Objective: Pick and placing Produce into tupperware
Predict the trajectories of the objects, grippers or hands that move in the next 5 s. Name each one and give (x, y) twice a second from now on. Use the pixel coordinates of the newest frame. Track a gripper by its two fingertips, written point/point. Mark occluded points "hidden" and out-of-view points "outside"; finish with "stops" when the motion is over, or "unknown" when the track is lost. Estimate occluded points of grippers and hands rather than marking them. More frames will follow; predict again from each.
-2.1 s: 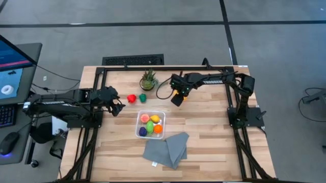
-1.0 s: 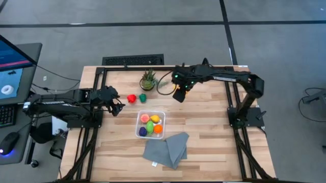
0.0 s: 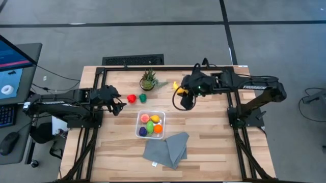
yellow banana: (180, 90) (174, 99) (170, 106) (166, 111) (156, 120) (151, 123) (152, 121) (153, 121) stops
robot's left gripper: (121, 96)/(126, 104) (122, 96)/(126, 104) (122, 95)/(126, 103) (122, 94)/(126, 101) (122, 92)/(127, 99) (122, 93)/(126, 100) (117, 92)/(121, 99) stops
robot's right gripper: (179, 94)/(181, 88) (173, 102)/(176, 96) (168, 111)/(170, 105) (164, 115)/(167, 109) (155, 127)/(157, 122) (146, 126)/(149, 122) (149, 122)/(153, 118) (151, 124)/(155, 120) (149, 124)/(154, 119) (151, 121)/(156, 115) (163, 111)/(168, 104)

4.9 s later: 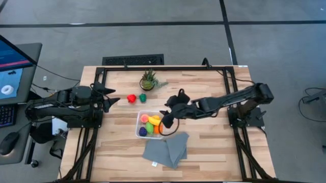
robot's left gripper: (116, 91)/(120, 98) (115, 90)/(119, 97) (114, 89)/(119, 97) (118, 92)/(123, 98) (119, 93)/(125, 101) (125, 95)/(131, 103) (128, 92)/(132, 101) (128, 91)/(133, 99) (130, 91)/(135, 98) (128, 93)/(133, 100) (128, 94)/(133, 101)
robot's right gripper: (160, 112)/(165, 105) (172, 113)/(177, 105) (183, 111)/(189, 103) (188, 110)/(192, 103) (184, 106)/(189, 100) (185, 103)/(191, 97) (187, 103)/(193, 97) stops

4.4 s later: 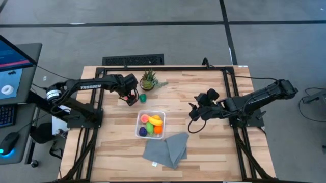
red pepper: (131, 99) (131, 99) (131, 99) (132, 99) (132, 99) (132, 99) (132, 99) (132, 99) (131, 97) (129, 91) (131, 94)

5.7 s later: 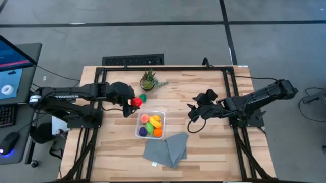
red pepper: (137, 102) (138, 110) (143, 119) (145, 121) (145, 121) (144, 122) stops
robot's left gripper: (137, 99)/(139, 107) (139, 106)/(140, 115) (144, 116)/(144, 124) (148, 119)/(147, 128) (147, 119)/(146, 127) (145, 121)/(144, 130) (147, 121)/(146, 130) (148, 120)/(146, 131) (151, 115)/(149, 125) (141, 97)/(142, 108) (131, 90)/(138, 96)

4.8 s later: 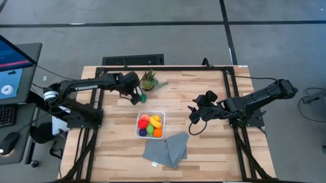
green pepper: (143, 98) (143, 98) (143, 98) (143, 98) (143, 98) (143, 98) (143, 97) (145, 96) (146, 95) (148, 95) (149, 95)
robot's left gripper: (134, 90)/(139, 98) (134, 95)/(141, 100) (137, 96)/(145, 100) (137, 95)/(146, 98) (138, 97)/(147, 100) (138, 96)/(147, 99) (139, 99)/(148, 101) (143, 95)/(151, 98) (145, 95)/(153, 98) (143, 100)/(151, 104) (141, 97)/(149, 101)

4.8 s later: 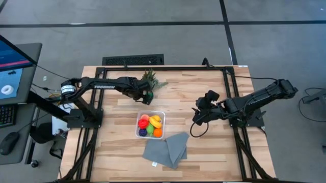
robot's left gripper: (138, 97)/(146, 101) (144, 99)/(152, 101) (141, 97)/(148, 101) (139, 96)/(149, 101) (141, 91)/(152, 95) (141, 92)/(151, 96) (142, 94)/(153, 98) stops

